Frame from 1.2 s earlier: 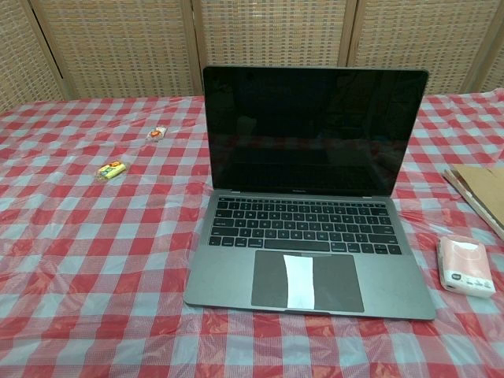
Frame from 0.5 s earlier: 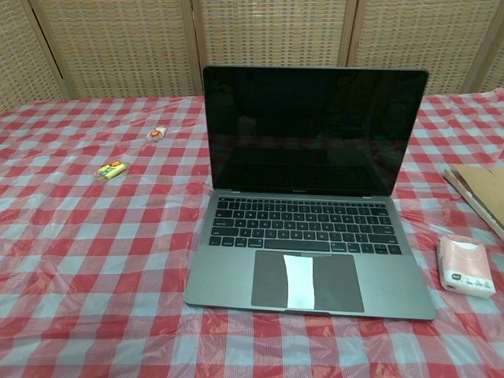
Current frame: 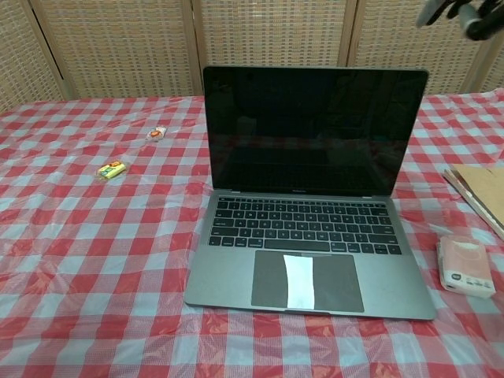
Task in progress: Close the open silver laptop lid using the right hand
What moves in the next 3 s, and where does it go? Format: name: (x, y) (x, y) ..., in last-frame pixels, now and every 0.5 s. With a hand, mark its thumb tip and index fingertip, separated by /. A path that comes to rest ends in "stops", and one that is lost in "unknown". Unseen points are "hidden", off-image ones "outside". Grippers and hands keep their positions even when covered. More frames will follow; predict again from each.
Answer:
silver laptop: (310, 191) (310, 192) (311, 198) (312, 221) (313, 253) stops
five-fingered robot hand: (463, 7)/(420, 24) (359, 42)/(332, 72) (355, 61)/(333, 92) (349, 108)/(330, 143) (352, 190)/(341, 229) (375, 240)/(368, 275) (395, 257)/(383, 288)

